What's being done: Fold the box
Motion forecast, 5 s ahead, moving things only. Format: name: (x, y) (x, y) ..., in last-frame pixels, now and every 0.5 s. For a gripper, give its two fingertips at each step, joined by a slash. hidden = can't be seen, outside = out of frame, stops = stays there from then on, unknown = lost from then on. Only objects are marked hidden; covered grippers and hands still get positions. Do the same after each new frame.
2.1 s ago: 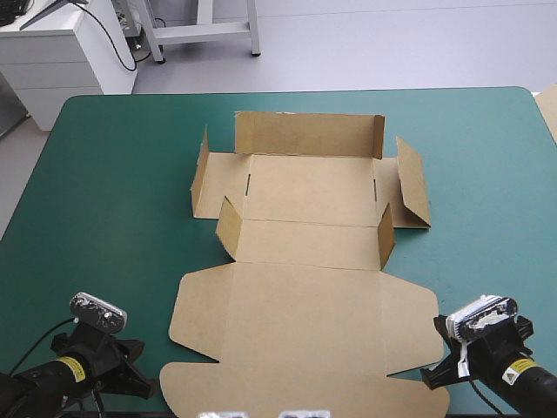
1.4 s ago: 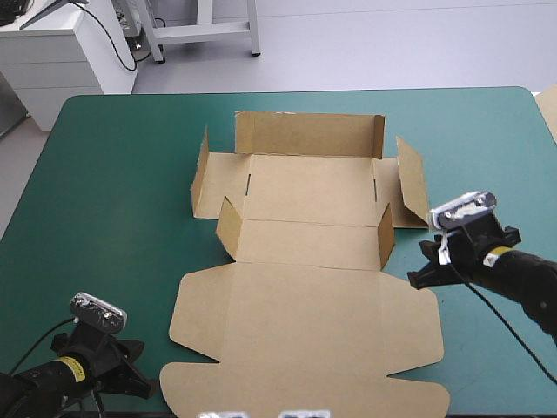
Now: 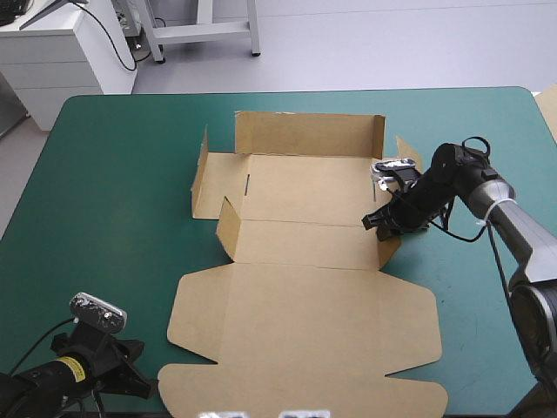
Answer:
brown cardboard box: (307, 269) (338, 274) (319, 278) (274, 284) (276, 281) (282, 278) stops
left gripper: (131, 346)/(137, 350) (131, 346)/(137, 350) (131, 346)/(137, 350) (131, 346)/(137, 350) (131, 346)/(137, 350) (131, 346)/(137, 350) (131, 346)/(137, 350) (131, 346)/(137, 350) (131, 345)/(136, 349) (119, 323)/(124, 328) (116, 271)/(120, 276)
right gripper: (380, 238)/(386, 235) (371, 197)/(376, 193) (327, 184)/(330, 179) (273, 193)/(274, 188) (275, 195)/(275, 190) (277, 195)/(277, 186) (292, 195)/(295, 170) (358, 177)/(365, 164) (430, 209)/(434, 202) (456, 277)/(461, 270) (462, 299)/(466, 292)

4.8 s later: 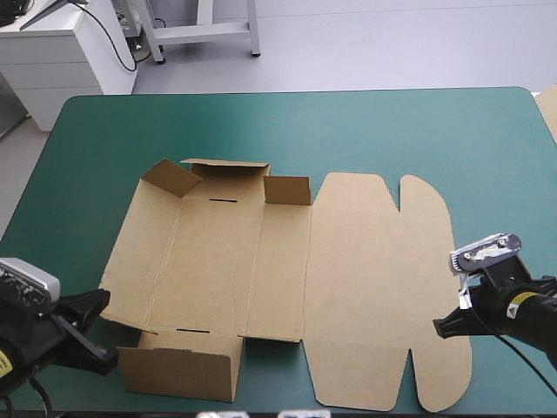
brown cardboard box: (282, 280) (282, 280) (282, 280) (282, 280) (282, 280) (282, 280) (282, 280) (283, 279) (293, 270) (317, 257) (318, 272)
left gripper: (103, 293)/(107, 299) (134, 239)/(139, 245) (144, 224)/(148, 230) (77, 220)/(79, 227) (83, 234)/(84, 240) (113, 252)/(115, 258) (139, 268)/(141, 274) (140, 270)/(140, 274) (154, 242)/(155, 247) (194, 178)/(197, 183) (226, 166)/(229, 170)
right gripper: (462, 297)/(466, 290) (461, 302)/(465, 295) (458, 303)/(463, 296) (458, 301)/(462, 294) (456, 300)/(461, 293) (454, 300)/(459, 293) (452, 300)/(457, 293) (452, 300)/(456, 293) (451, 294)/(455, 287) (454, 264)/(458, 257) (473, 247)/(477, 240)

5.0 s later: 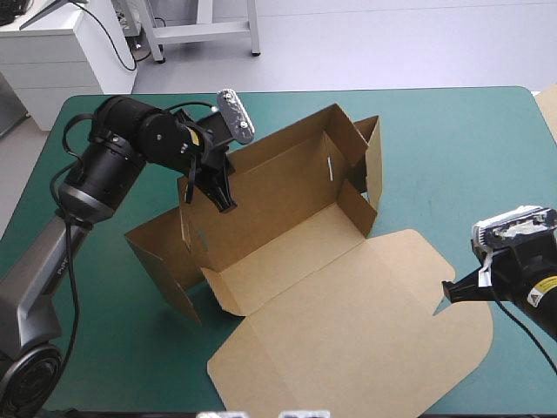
brown cardboard box: (318, 273) (322, 282) (321, 288) (314, 293) (311, 295) (311, 296) (307, 297) (301, 298) (295, 299) (282, 300) (281, 300)
left gripper: (227, 165)/(230, 170) (256, 170)/(258, 175) (260, 175)/(261, 181) (263, 184)/(263, 189) (264, 190)/(264, 196) (264, 192)/(264, 197) (264, 192)/(264, 198) (264, 192)/(264, 198) (265, 192)/(265, 198) (264, 190)/(263, 196) (263, 188)/(262, 193)
right gripper: (473, 246)/(478, 239) (489, 243)/(493, 236) (490, 243)/(494, 236) (484, 226)/(489, 219) (462, 192)/(466, 185) (422, 154)/(426, 147) (402, 152)/(406, 146) (396, 176)/(399, 170) (389, 200)/(393, 194) (387, 247)/(391, 241) (404, 256)/(407, 249)

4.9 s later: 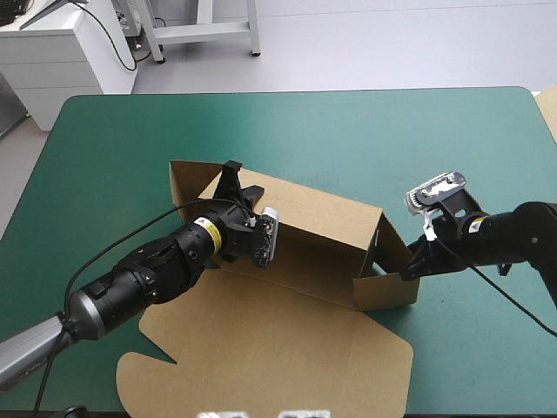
brown cardboard box: (281, 300) (281, 300) (282, 300) (282, 300) (271, 292) (265, 288) (270, 280) stops
left gripper: (262, 188)/(261, 193) (265, 189)/(265, 194) (267, 190)/(266, 195) (265, 188)/(264, 194) (241, 180)/(242, 185) (229, 176)/(230, 182) (226, 167)/(228, 172) stops
right gripper: (406, 253)/(409, 246) (396, 271)/(398, 264) (398, 267)/(400, 261) (430, 218)/(432, 211) (447, 163)/(450, 156) (411, 124)/(415, 118) (383, 126)/(387, 120) (366, 153)/(370, 147) (363, 179)/(367, 174) (352, 212)/(353, 206) (337, 212)/(349, 201)

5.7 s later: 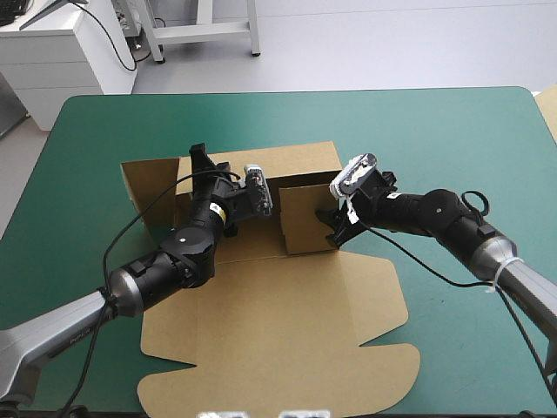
brown cardboard box: (268, 276) (268, 278) (269, 278) (274, 280) (283, 287) (291, 294) (299, 296) (307, 291) (325, 287) (331, 272) (319, 263)
left gripper: (226, 165)/(228, 170) (226, 170)/(228, 175) (227, 174)/(228, 180) (228, 184)/(232, 193) (230, 207)/(239, 226) (232, 229)/(246, 258) (210, 229)/(225, 258) (145, 189)/(157, 203) (116, 175)/(126, 183) stops
right gripper: (316, 213)/(343, 195) (323, 213)/(340, 201) (330, 212)/(339, 205) (333, 210)/(339, 205) (333, 209)/(339, 204) (332, 209)/(338, 204) (335, 208)/(341, 203) (343, 204)/(349, 199) (371, 198)/(377, 195) (380, 179)/(387, 176) (373, 170)/(380, 168)

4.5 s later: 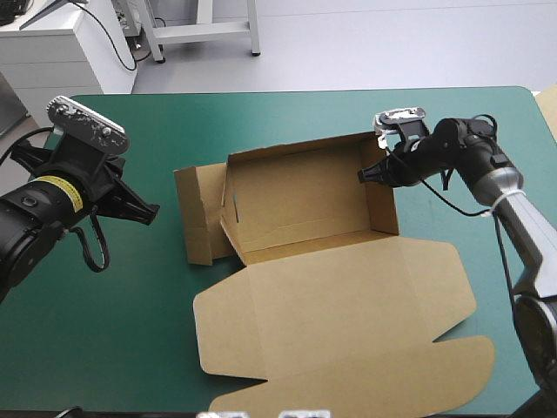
brown cardboard box: (331, 270) (319, 263) (319, 262) (319, 262) (318, 262) (322, 261) (333, 249) (346, 224) (358, 199) (350, 198) (343, 213)
left gripper: (113, 176)/(123, 184) (116, 172)/(125, 180) (117, 171)/(126, 179) (117, 171)/(126, 179) (117, 171)/(126, 179) (116, 171)/(126, 179) (114, 171)/(122, 178) (108, 168)/(113, 175) (105, 166)/(106, 172) (157, 167)/(158, 173) (193, 161)/(194, 167)
right gripper: (379, 177)/(386, 174) (372, 168)/(380, 166) (369, 140)/(389, 135) (363, 165)/(394, 161) (359, 181)/(392, 179) (369, 173)/(377, 170) (384, 152)/(391, 150) (417, 122)/(424, 119) (450, 92)/(456, 90) (446, 91)/(452, 89) (425, 99)/(431, 97)

